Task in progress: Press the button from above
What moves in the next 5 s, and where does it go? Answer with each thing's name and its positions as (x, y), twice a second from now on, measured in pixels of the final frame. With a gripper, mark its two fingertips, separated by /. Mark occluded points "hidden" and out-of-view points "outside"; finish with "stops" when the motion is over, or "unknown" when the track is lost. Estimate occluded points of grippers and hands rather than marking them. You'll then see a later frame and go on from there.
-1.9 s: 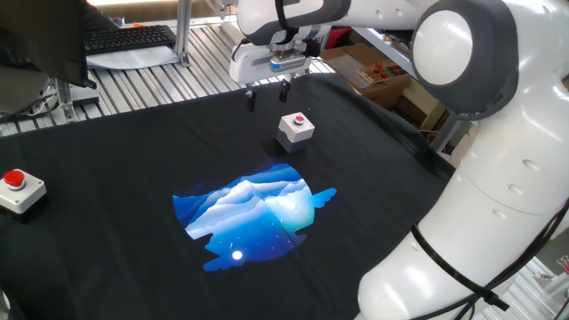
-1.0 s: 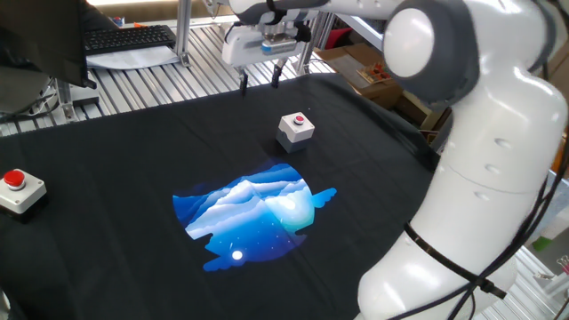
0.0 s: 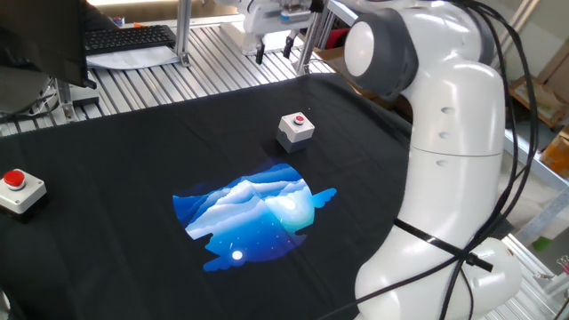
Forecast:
robot gripper: (259, 63)/(286, 58) (264, 71)/(291, 65) (269, 79)/(295, 73) (269, 85)/(296, 78) (268, 85)/(294, 78) (268, 85)/(294, 79) (268, 85)/(295, 79) (264, 90)/(292, 84) (259, 102)/(287, 94) (261, 106)/(289, 98) (261, 106)/(289, 98)

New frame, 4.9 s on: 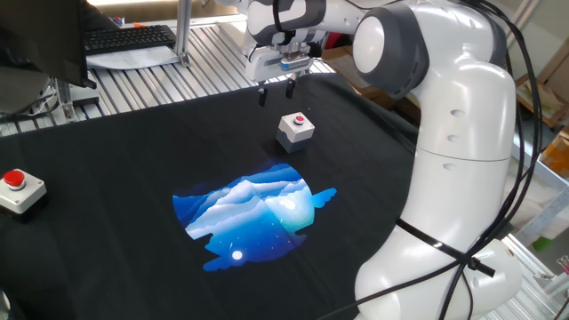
robot gripper: (261, 106)/(289, 98) (261, 106)/(288, 98) (262, 106)/(288, 98) (265, 109)/(290, 101) (269, 115)/(294, 106) (273, 121)/(298, 112) (276, 123)/(301, 113) stops

